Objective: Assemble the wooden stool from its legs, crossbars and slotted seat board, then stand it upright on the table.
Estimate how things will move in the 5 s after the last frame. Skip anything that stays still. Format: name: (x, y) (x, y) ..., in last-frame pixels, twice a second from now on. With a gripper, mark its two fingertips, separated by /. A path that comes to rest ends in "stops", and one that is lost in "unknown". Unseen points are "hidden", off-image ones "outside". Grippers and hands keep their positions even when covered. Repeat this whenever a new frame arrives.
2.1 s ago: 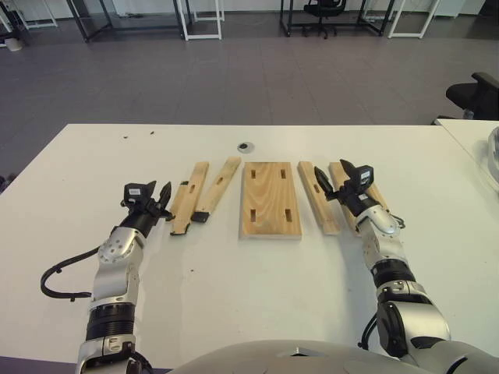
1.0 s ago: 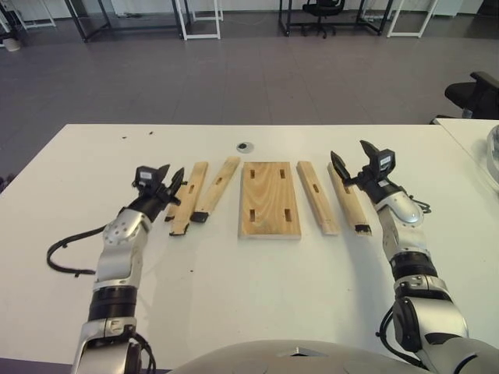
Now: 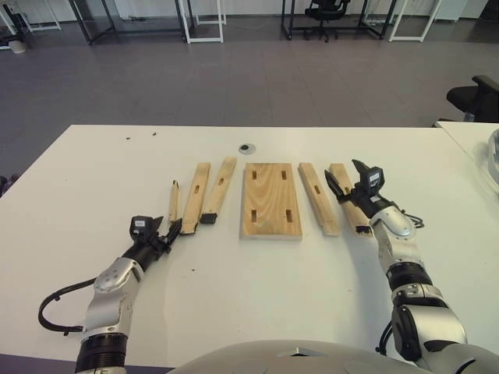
wooden leg with tape patch: (350, 199) (349, 199) (343, 196) (334, 193) (327, 190) (327, 190) (327, 190) (327, 190) (331, 191) stops
short wooden crossbar: (173, 203) (175, 202) (198, 186) (227, 167) (256, 153) (287, 158) (319, 170) (330, 174) (327, 173) stops
left gripper: (163, 216)/(182, 219) (166, 215)/(175, 215) (186, 198)/(193, 200) (212, 177)/(217, 182) (228, 159)/(233, 169) (209, 158)/(219, 170) (153, 167)/(178, 173) (142, 172)/(170, 176) (143, 177)/(170, 181) stops
right gripper: (325, 170)/(352, 160) (323, 169)/(350, 159) (305, 155)/(326, 149) (284, 138)/(297, 136) (274, 126)/(280, 128) (304, 134)/(309, 135) (335, 147)/(339, 148) (345, 152)/(350, 153) (332, 152)/(340, 152) (319, 157)/(327, 154) (302, 186)/(323, 182)

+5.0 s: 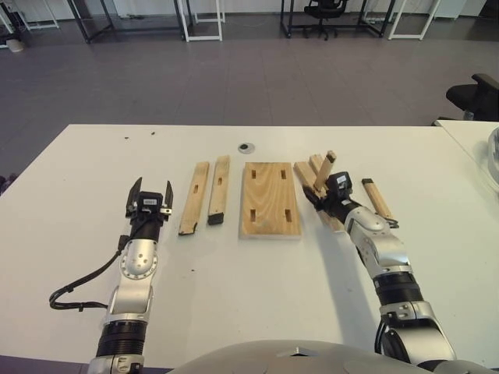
slotted wooden seat board: (271, 200) (271, 200) (271, 200) (271, 200) (271, 200) (271, 200) (269, 201) (266, 201) (263, 202) (259, 200) (255, 196)
plain wooden leg: (319, 196) (317, 196) (294, 182) (271, 172) (239, 181) (208, 190) (192, 194) (198, 191) (203, 187) (217, 176) (224, 169)
short wooden crossbar: (324, 171) (324, 172) (308, 164) (291, 159) (265, 169) (238, 179) (225, 185) (232, 184) (239, 182) (255, 182) (261, 181)
left gripper: (141, 177)/(168, 180) (146, 181)/(172, 184) (190, 158)/(203, 160) (221, 143)/(224, 143) (201, 154)/(206, 153) (182, 166)/(187, 164) (173, 172)/(179, 169) (180, 170)/(187, 166) (187, 168)/(194, 163) (209, 162)/(223, 160) (191, 98)/(219, 93)
right gripper: (302, 186)/(323, 182) (310, 204)/(330, 197) (294, 198)/(312, 187) (282, 195)/(298, 181) (282, 206)/(297, 190) (283, 218)/(295, 199) (284, 224)/(295, 204) (288, 222)/(299, 203) (291, 219)/(302, 202) (286, 217)/(297, 200) (282, 213)/(295, 196)

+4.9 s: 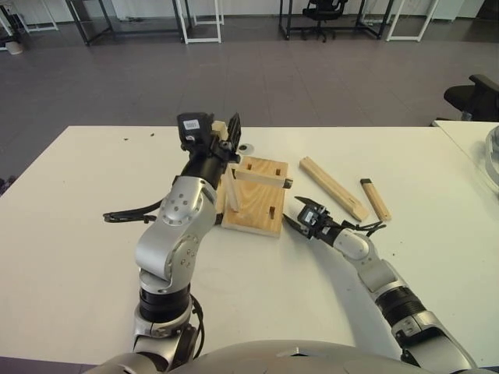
wooden leg with torn tape: (194, 198) (194, 198) (196, 198) (189, 200) (183, 202) (177, 204) (176, 204) stops
wooden leg with black tip: (220, 190) (217, 191) (218, 191) (219, 190) (219, 190) (219, 189) (215, 186) (205, 149) (218, 62) (249, 69) (263, 55)
plain wooden leg: (226, 167) (214, 179) stops
short wooden crossbar: (263, 178) (254, 189) (256, 189) stops
left gripper: (212, 115)/(237, 113) (107, 30)/(146, 15) (189, 192)/(213, 196) (191, 195)/(214, 200) (192, 198)/(215, 205) (195, 200)/(217, 209) (199, 196)/(218, 204) (183, 164)/(202, 171) (178, 86)/(203, 104) (205, 85)/(225, 109) (207, 65)/(229, 97)
right gripper: (282, 213)/(295, 196) (283, 211)/(296, 194) (289, 207)/(302, 191) (291, 206)/(304, 190) (293, 205)/(306, 189) (294, 204)/(307, 188) (297, 200)/(311, 186) (302, 153)/(318, 146) (279, 14)/(293, 16) (285, 0)/(298, 0) (302, 0)/(318, 0)

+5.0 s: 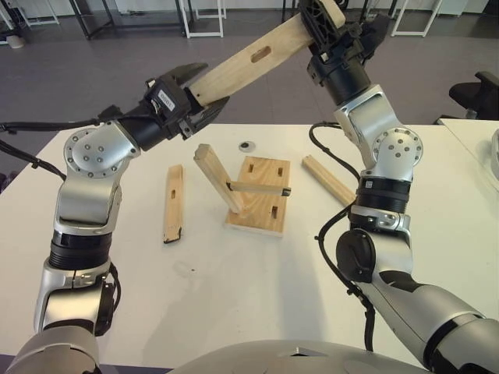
slotted wooden seat board: (258, 197) (258, 197) (258, 197) (277, 192) (282, 191) (281, 189) (279, 189) (276, 189) (274, 189) (273, 189) (268, 189)
wooden leg with black tip: (263, 55) (331, 180) (325, 196) (340, 175) (338, 170) (334, 164) (335, 165) (332, 162) (330, 163) (328, 163) (319, 167)
plain wooden leg: (218, 179) (218, 179) (218, 179) (250, 181) (258, 178) (257, 178) (263, 179) (262, 179) (260, 179) (258, 179) (243, 179)
short wooden crossbar: (259, 189) (259, 189) (259, 189) (287, 185) (296, 181) (293, 178) (297, 177) (295, 177) (293, 177) (291, 178) (277, 179)
left gripper: (207, 65)/(229, 97) (166, 168)/(193, 186) (194, 185)/(214, 206) (228, 193)/(248, 216) (226, 168)/(253, 187) (228, 167)/(254, 185) (227, 153)/(257, 172) (207, 98)/(248, 117) (215, 99)/(254, 119) (224, 101)/(261, 122) (272, 136)/(295, 156)
right gripper: (302, 0)/(318, 0) (359, 153)/(371, 158) (353, 171)/(365, 175) (356, 143)/(369, 145) (345, 138)/(363, 140) (338, 131)/(359, 132) (339, 133)/(360, 135) (336, 131)/(357, 131) (334, 132)/(354, 131) (332, 133)/(352, 131) (324, 136)/(346, 135)

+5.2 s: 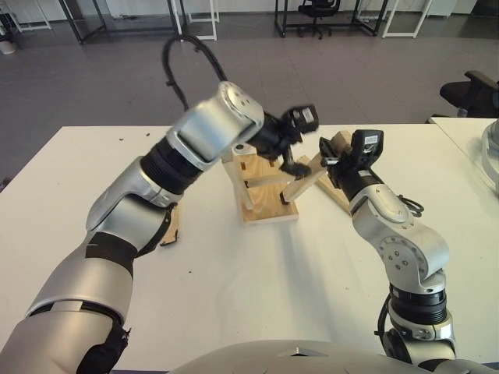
slotted wooden seat board: (265, 189) (261, 191) (258, 193) (257, 193) (257, 193) (258, 193) (258, 193) (258, 192) (256, 192) stops
wooden leg with black tip: (315, 168) (310, 172) (304, 175) (302, 175) (302, 175) (302, 174) (304, 173) (305, 169) (302, 166) (300, 163) (298, 161)
plain wooden leg: (237, 179) (233, 181) (229, 182) (227, 183) (227, 183) (228, 183) (229, 183) (232, 182) stops
short wooden crossbar: (271, 180) (266, 180) (262, 180) (260, 182) (260, 182) (262, 180) (265, 179) stops
left gripper: (292, 152)/(310, 171) (285, 161)/(297, 179) (279, 169)/(286, 185) (277, 171)/(284, 189) (276, 171)/(282, 195) (276, 146)/(283, 177) (265, 84)/(278, 120) (202, 92)/(239, 103) (208, 95)/(245, 112) (214, 97)/(250, 121) (219, 98)/(255, 128)
right gripper: (320, 138)/(344, 136) (313, 142)/(337, 140) (307, 145)/(331, 143) (304, 145)/(328, 143) (303, 146)/(328, 143) (304, 145)/(328, 143) (304, 144)/(329, 141) (304, 140)/(329, 136) (301, 138)/(326, 133) (298, 136)/(323, 129) (296, 134)/(322, 127)

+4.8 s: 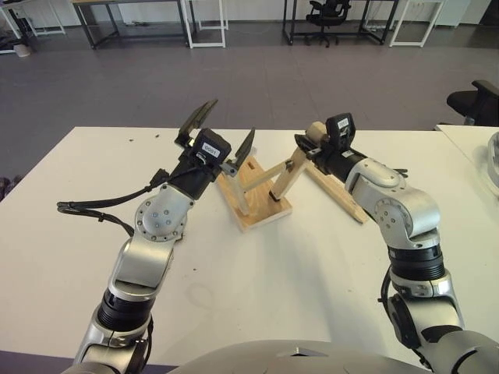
slotted wooden seat board: (253, 192) (253, 190) (253, 188) (253, 184) (254, 182) (253, 182) (253, 182) (260, 195) (262, 199) stops
wooden leg with black tip: (298, 161) (299, 160) (300, 159) (297, 154) (299, 155) (301, 157) (298, 160) (309, 180) (315, 186) stops
plain wooden leg: (232, 182) (234, 180) (235, 178) (226, 176) (227, 173) (230, 172) (224, 171) (224, 185) (225, 190) stops
short wooden crossbar: (267, 176) (268, 174) (268, 173) (261, 169) (262, 167) (265, 168) (260, 169) (265, 186) (269, 192) stops
left gripper: (218, 99)/(254, 128) (221, 97)/(255, 127) (225, 95)/(257, 126) (212, 94)/(243, 127) (220, 90)/(248, 124) (159, 74)/(198, 99) (188, 143)/(213, 160) (211, 197)/(231, 214) (190, 79)/(220, 110) (274, 146)/(289, 169) (282, 178)/(291, 197)
right gripper: (296, 135)/(321, 127) (298, 133)/(325, 126) (301, 132)/(328, 125) (317, 128)/(337, 120) (338, 122)/(353, 118) (325, 150)/(340, 145) (294, 185)/(304, 174) (290, 216)/(299, 201) (351, 154)/(367, 147) (344, 123)/(362, 120) (337, 129)/(353, 127)

